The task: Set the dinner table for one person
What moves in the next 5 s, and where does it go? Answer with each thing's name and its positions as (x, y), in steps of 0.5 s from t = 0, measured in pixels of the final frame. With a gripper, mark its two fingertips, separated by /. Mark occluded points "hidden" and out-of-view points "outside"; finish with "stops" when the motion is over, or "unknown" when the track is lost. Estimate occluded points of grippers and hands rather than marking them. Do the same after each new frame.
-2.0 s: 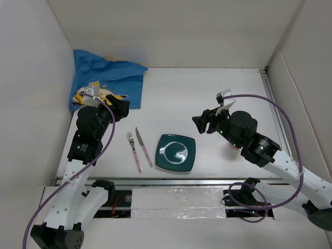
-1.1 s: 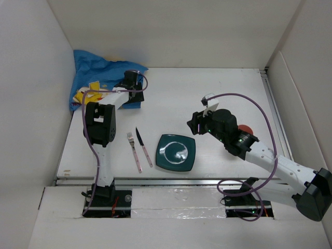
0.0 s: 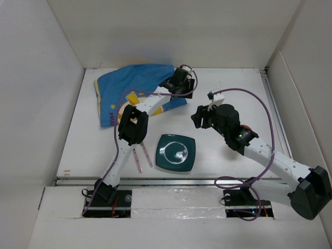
blue Pikachu placemat: (139, 94) (141, 95) (142, 95) (142, 95) (141, 95) (141, 96) (141, 96) (141, 96) (147, 93) (162, 99) (167, 99)
robot's left gripper: (182, 93)/(191, 95) (143, 91)/(146, 90) (110, 138)/(115, 127) (109, 132)/(111, 122) (109, 130)/(109, 129) (108, 128)/(108, 127) (108, 129)/(108, 128) (107, 127)/(108, 126) (105, 110)/(105, 109) (99, 76)/(99, 75) (115, 63)/(115, 62)
robot's right gripper: (191, 116)/(200, 113) (195, 120)/(196, 120) (188, 115)/(195, 115) (186, 113)/(195, 112) (184, 116)/(195, 115) (181, 108)/(190, 110) (187, 104)/(191, 107) (189, 106)/(189, 106) (198, 91)/(198, 91) (229, 67)/(229, 67) (219, 57)/(219, 57)

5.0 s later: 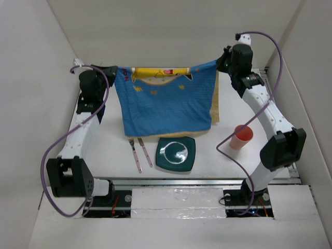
blue Pikachu placemat: (167, 100) (165, 61) (172, 96) (173, 97) (174, 100) stops
dark green square plate: (176, 153) (176, 153) (176, 153) (176, 153) (176, 153) (176, 153) (176, 153) (172, 153) (175, 139) (172, 101) (171, 98)
robot's left gripper: (115, 66)/(115, 65) (117, 67)/(117, 66) (132, 114)/(132, 113) (131, 115)/(131, 114) (131, 120)/(131, 120) (129, 120)/(130, 119) (136, 112)/(138, 112) (131, 118)/(135, 118) (122, 113)/(130, 113) (120, 114)/(129, 114) (117, 114)/(126, 114)
robot's right gripper: (219, 59)/(219, 59) (225, 52)/(225, 52) (218, 109)/(218, 109) (219, 118)/(219, 118) (218, 119)/(219, 120) (213, 117)/(213, 117) (190, 154)/(198, 154) (185, 155)/(185, 155) (192, 133)/(192, 133) (185, 94)/(185, 94) (184, 95)/(184, 95)

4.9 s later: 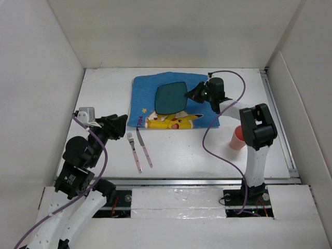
pink cup: (241, 137) (241, 137) (241, 137) (241, 137) (241, 137) (241, 135) (228, 90) (212, 75) (206, 74) stops
robot's left gripper: (117, 114)/(126, 114) (117, 114)/(126, 114) (117, 114)/(126, 114) (118, 114)/(120, 114) (115, 116)/(119, 116) (115, 116)/(120, 116) (117, 116)/(122, 116) stops
robot's right gripper: (185, 95)/(185, 95) (185, 98)/(186, 99) (188, 91)/(193, 93) (221, 99)/(226, 100) (237, 127)/(247, 130) (236, 129)/(236, 129) (228, 81)/(228, 81) (206, 68)/(206, 68) (203, 68)/(203, 68) (198, 72)/(206, 71) (202, 56)/(214, 55)

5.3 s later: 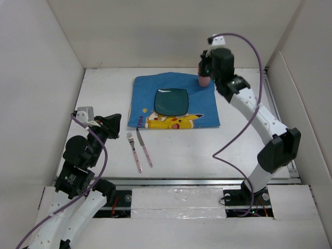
pink-handled knife: (144, 147) (144, 147) (144, 146) (164, 126) (191, 101) (198, 104) stops
pink-handled fork: (134, 152) (134, 152) (134, 152) (134, 152) (134, 152) (134, 152) (134, 152) (134, 152) (134, 152) (135, 152) (141, 145)
robot's left gripper: (118, 114)/(120, 114) (117, 114)/(120, 114) (116, 114)/(120, 114) (116, 114)/(121, 114) (116, 114)/(121, 114) (116, 114)/(121, 114) (117, 113)/(123, 113) (126, 119)/(131, 118) (130, 145)/(138, 141) (134, 155)/(140, 152) (138, 156)/(141, 156)
robot's right gripper: (198, 65)/(198, 65) (150, 149)/(158, 142) (145, 153)/(151, 148) (152, 147)/(152, 147) (195, 108)/(195, 108) (199, 106)/(200, 106) (197, 107)/(199, 107) (198, 98)/(202, 98) (204, 108)/(209, 107) (208, 110)/(213, 109) (214, 108)/(220, 108)

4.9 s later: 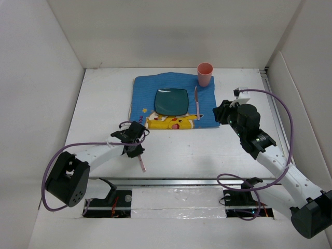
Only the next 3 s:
pink-handled fork: (137, 152) (153, 122) (147, 109) (145, 108) (145, 105) stops
robot's left gripper: (138, 154)/(140, 153) (153, 120)/(155, 120) (143, 104)/(145, 104) (147, 103)/(149, 103) (145, 106)/(146, 106) (136, 103)/(153, 102) (111, 99)/(131, 93)
robot's right gripper: (214, 108)/(219, 108) (216, 109)/(217, 109) (216, 111)/(216, 111) (214, 112)/(216, 112) (211, 113)/(215, 113) (207, 113)/(221, 113) (219, 112)/(236, 111)

